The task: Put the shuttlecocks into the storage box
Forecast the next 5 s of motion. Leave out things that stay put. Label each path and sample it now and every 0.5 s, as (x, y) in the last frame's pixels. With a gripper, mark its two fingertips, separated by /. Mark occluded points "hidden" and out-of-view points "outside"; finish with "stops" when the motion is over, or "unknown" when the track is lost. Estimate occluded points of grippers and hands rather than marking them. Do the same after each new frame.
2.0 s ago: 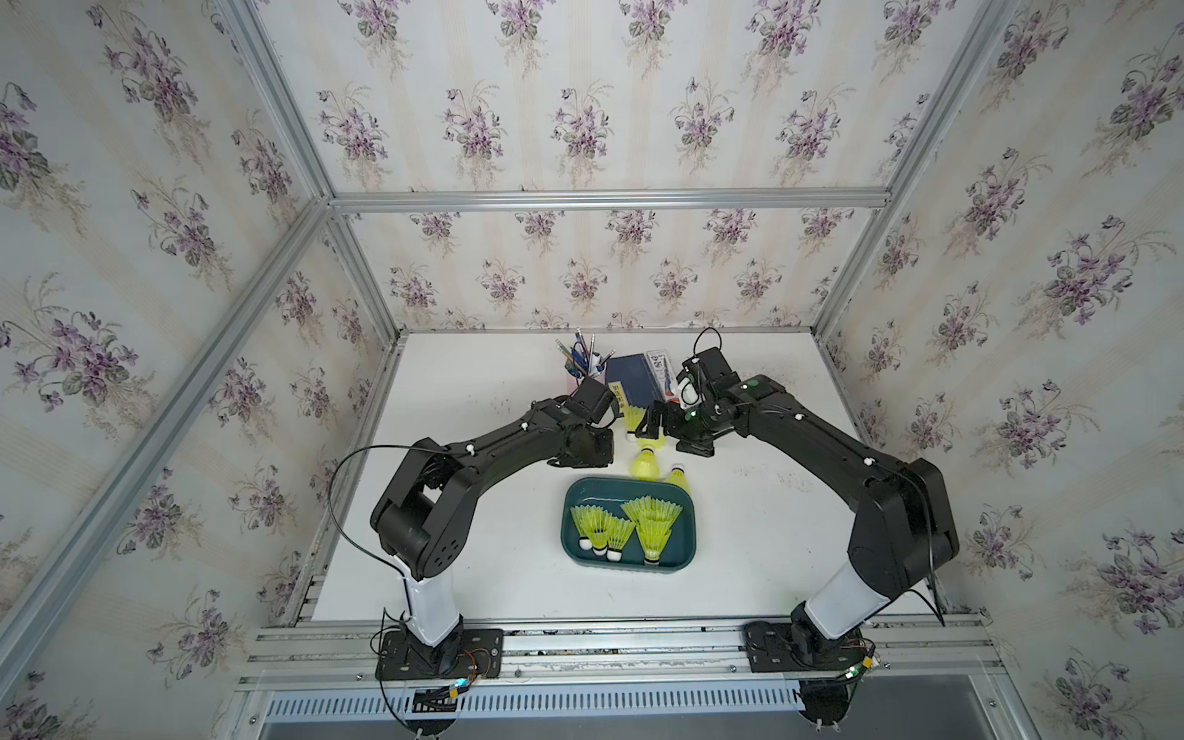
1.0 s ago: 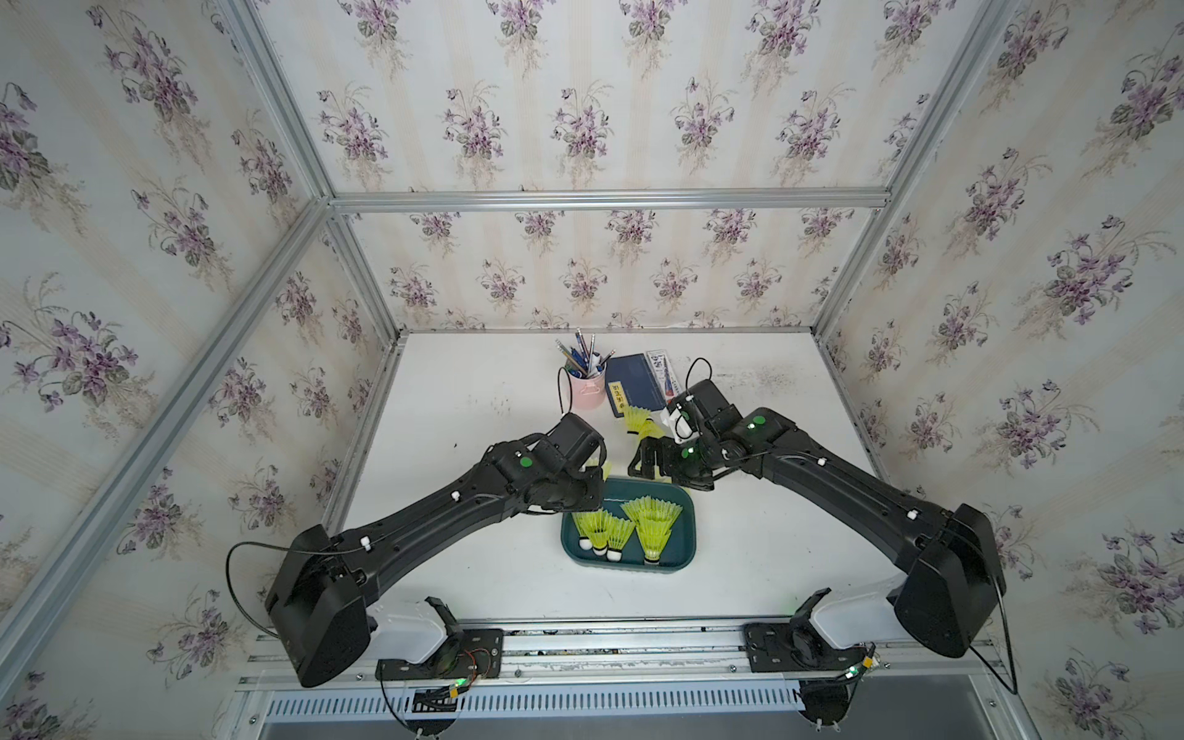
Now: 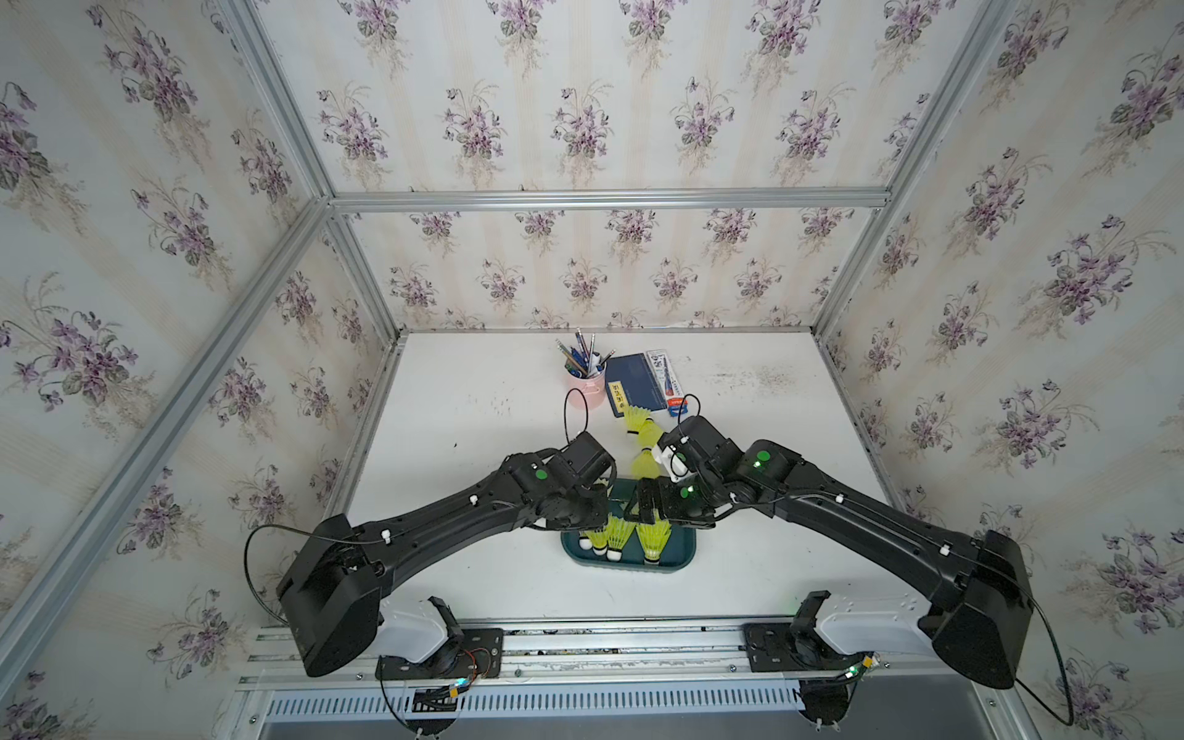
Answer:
robot's left gripper: (589, 518)/(604, 517) (590, 521)/(607, 520) (580, 517)/(611, 514) (566, 511)/(608, 506) (569, 487)/(616, 482) (568, 468)/(613, 461) (564, 458)/(603, 446) (576, 456)/(612, 444) stops
robot's right gripper: (626, 516)/(668, 521) (626, 517)/(668, 521) (625, 516)/(667, 521) (629, 503)/(671, 508) (647, 466)/(685, 475) (636, 447)/(659, 453) (610, 430)/(626, 434) (622, 433)/(638, 437) stops

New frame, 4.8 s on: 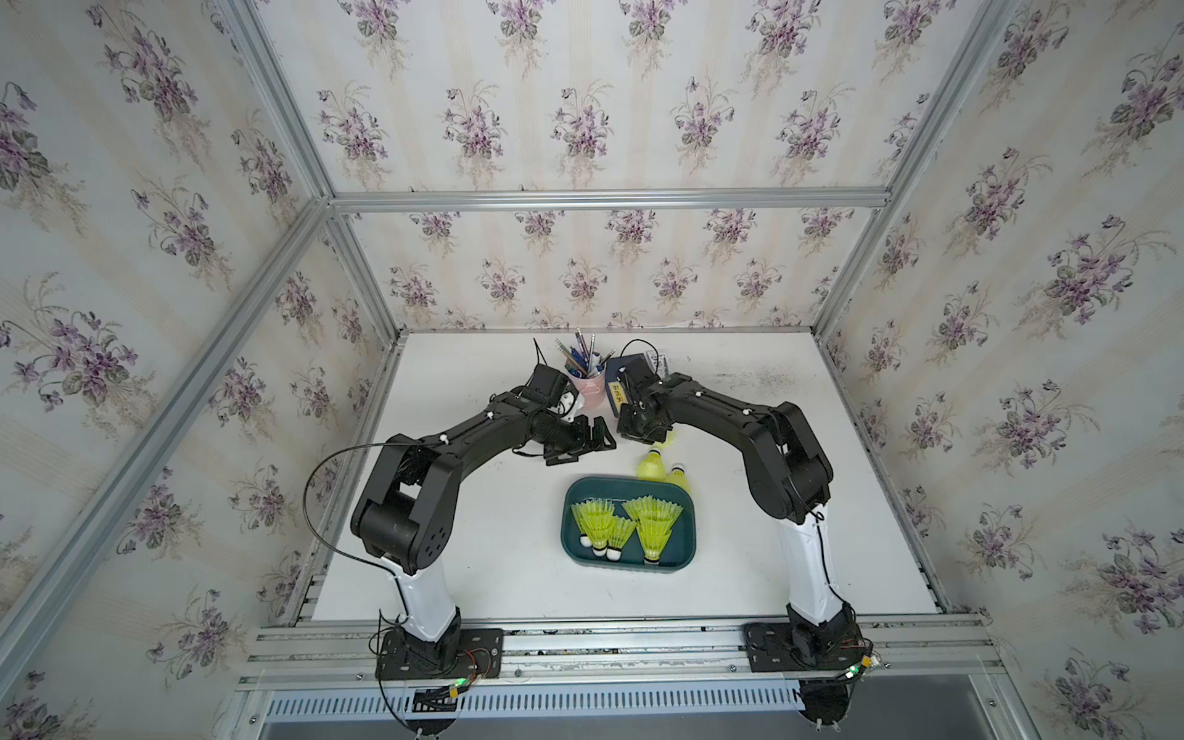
robot's left gripper: (579, 458)/(615, 446) (579, 456)/(614, 445) (570, 470)/(609, 462) (565, 515)/(606, 517) (562, 545)/(603, 551) stops
robot's right gripper: (628, 435)/(636, 437) (628, 428)/(638, 430) (626, 458)/(636, 460) (634, 520)/(646, 522) (628, 543)/(639, 545) (624, 540)/(636, 542) (625, 546)/(637, 547) (619, 552)/(631, 553) (617, 554)/(635, 555) (617, 551)/(637, 552) (624, 544)/(645, 545)

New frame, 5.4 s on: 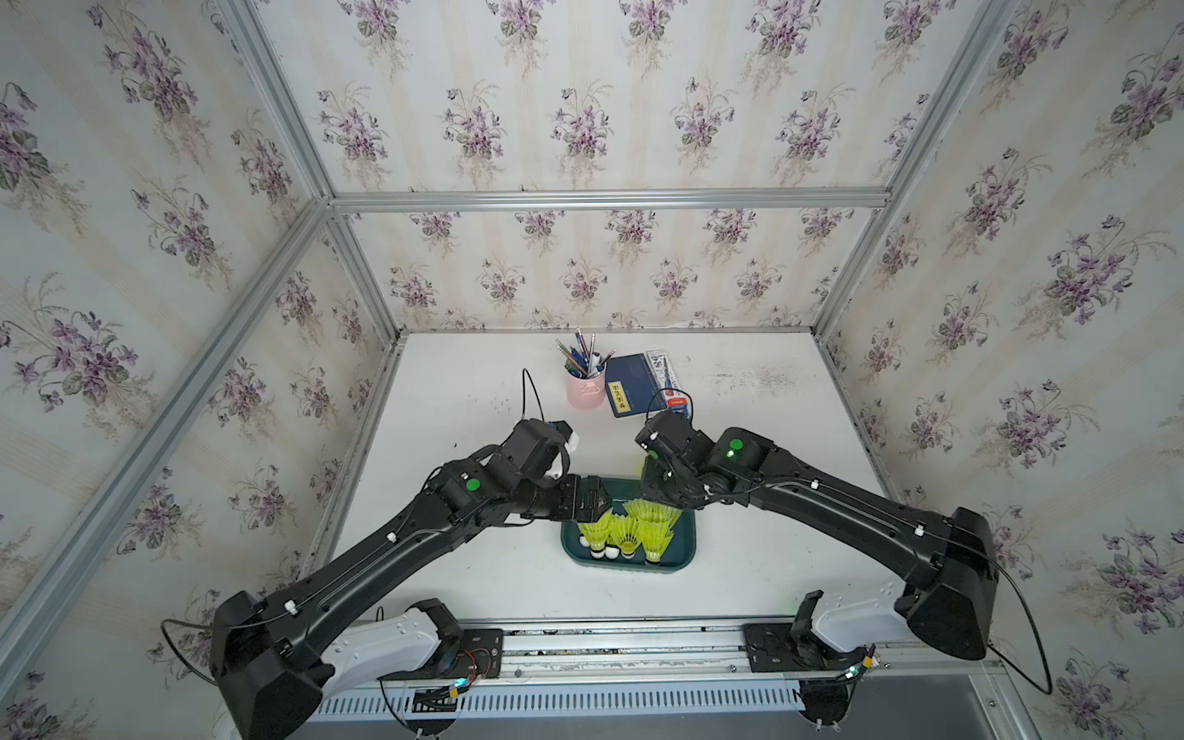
yellow shuttlecock: hidden (677, 479) (677, 479) (677, 479) (684, 473) (694, 466) (697, 463) (701, 459) (703, 457) (702, 454) (701, 439)
robot's left gripper: (566, 502)/(611, 503) (580, 467)/(624, 463) (594, 458)/(636, 453) (596, 461)/(637, 457) (598, 461)/(638, 456) (616, 457)/(656, 454) (630, 449)/(669, 448) (626, 455)/(666, 454) (633, 468)/(674, 473) (638, 491)/(681, 498) (638, 465)/(680, 465)
robot's right gripper: (641, 486)/(662, 492) (659, 448)/(678, 454) (680, 449)/(697, 456) (673, 459)/(691, 467) (672, 468)/(687, 476) (699, 452)/(706, 459) (717, 449)/(721, 458) (718, 426)/(731, 457) (739, 446)/(767, 463) (714, 479)/(747, 492) (705, 452)/(739, 462)

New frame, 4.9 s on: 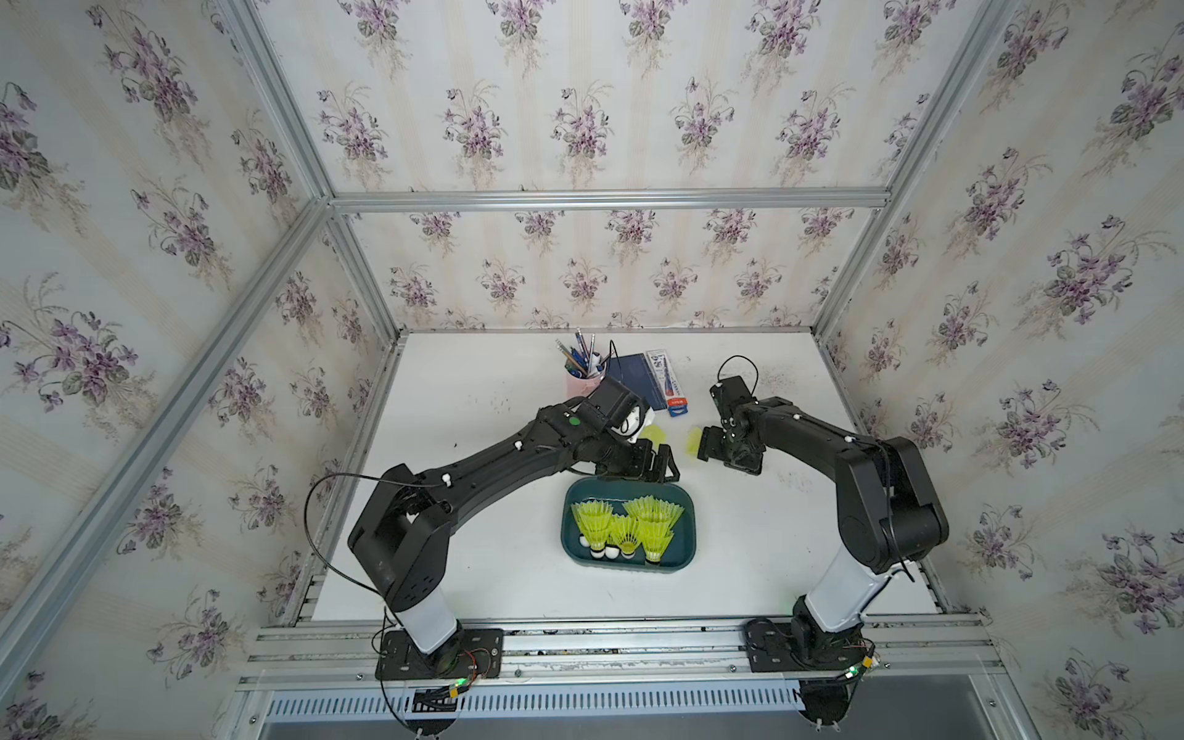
yellow shuttlecock: (699, 442) (709, 427) (720, 424) hidden hidden hidden hidden (620, 520) stops
robot's left gripper: (636, 476)/(678, 478) (642, 453)/(683, 450) (641, 453)/(681, 449) (639, 454)/(679, 450) (629, 457)/(670, 455) (579, 499)/(622, 501) (556, 532)/(600, 535) (561, 537)/(604, 541) (562, 537)/(605, 541) (564, 533)/(607, 536) (564, 521)/(609, 522)
robot's right gripper: (705, 456)/(740, 466) (711, 439)/(740, 446) (715, 435)/(736, 439) (720, 435)/(730, 438) (708, 431)/(719, 434) (654, 475)/(666, 476) (628, 529)/(641, 529) (620, 528)/(633, 529) (617, 531)/(641, 532) (621, 525)/(645, 526) (628, 506)/(651, 508)

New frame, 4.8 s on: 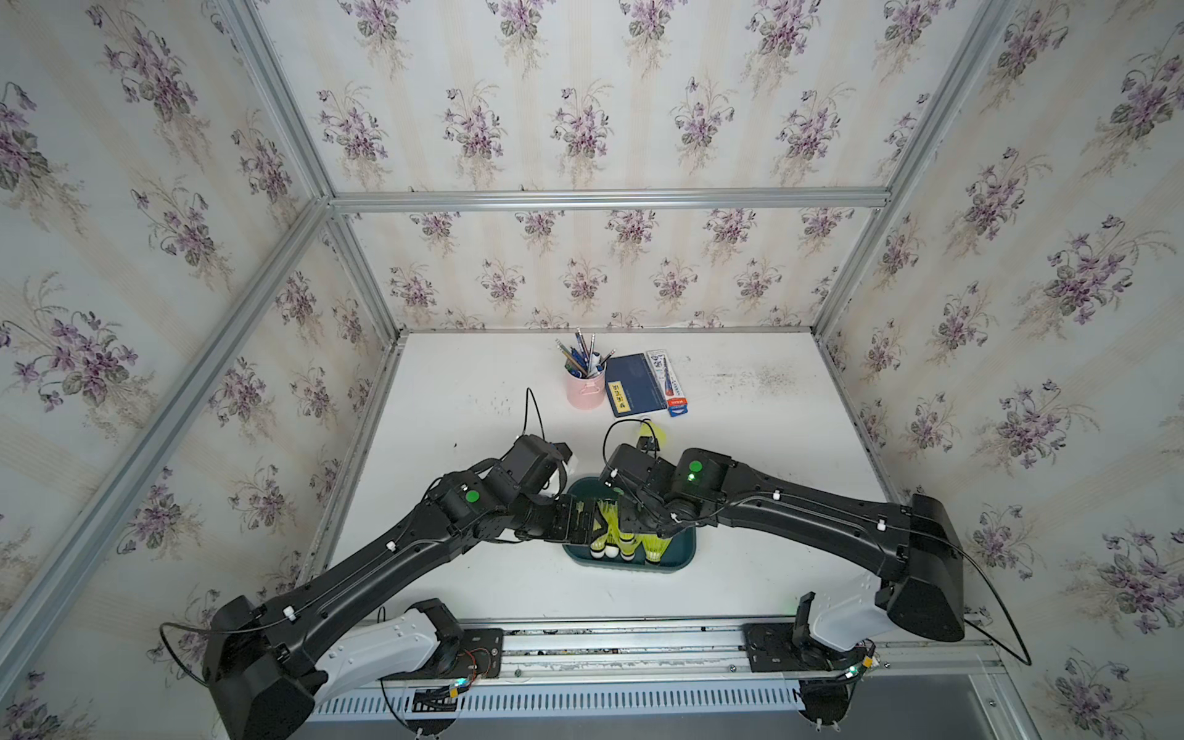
yellow shuttlecock: hidden (644, 464) (644, 464) (644, 464) (638, 461) (622, 453) (605, 444) (593, 444) stops
robot's left gripper: (562, 527)/(607, 529) (570, 504)/(615, 503) (577, 480)/(620, 475) (579, 471)/(620, 464) (573, 468)/(613, 459) (562, 462)/(601, 449) (560, 464)/(599, 451) (560, 467)/(599, 455) stops
robot's right gripper: (623, 517)/(646, 518) (647, 480)/(669, 483) (663, 451)/(682, 454) (667, 453)/(683, 453) (645, 459)/(662, 456) (612, 453)/(632, 448) (609, 457)/(630, 450) (598, 458)/(618, 449) (598, 460)/(612, 453) (598, 459)/(611, 451) (599, 450)/(608, 445)

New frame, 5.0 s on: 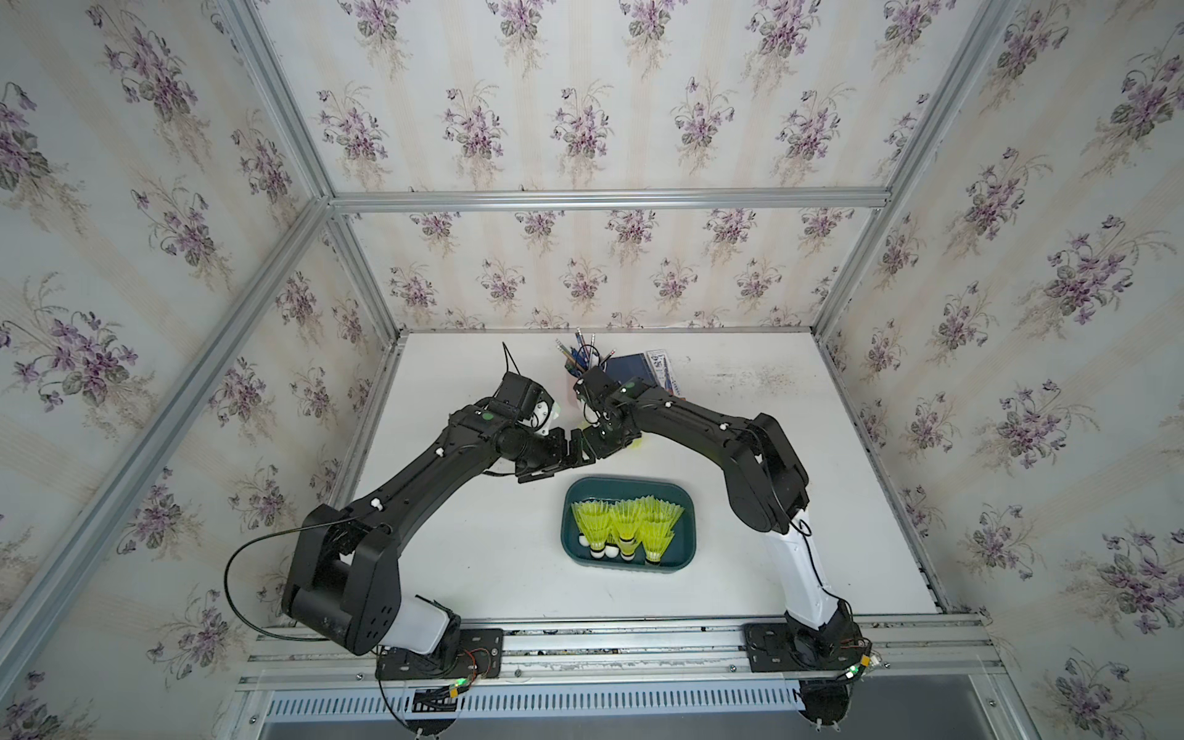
yellow shuttlecock: (588, 444) (621, 453) (652, 471) (672, 497) (676, 508) stops
robot's left gripper: (555, 472)/(594, 460) (555, 474)/(595, 464) (576, 495)/(617, 496) (589, 506)/(631, 513) (592, 510)/(636, 518) (593, 511)/(637, 519) (594, 510)/(638, 517) (596, 506)/(641, 514) (594, 493)/(638, 498) (595, 492)/(639, 496) (592, 479)/(635, 480)
robot's right gripper: (599, 450)/(608, 445) (614, 451)/(624, 448) (649, 487)/(660, 486) (675, 529)/(688, 528) (681, 535)/(693, 535) (679, 538)/(691, 539) (673, 538)/(695, 539) (676, 528)/(694, 529) (680, 509)/(687, 509) (675, 507)/(681, 507) (677, 494)/(684, 494)

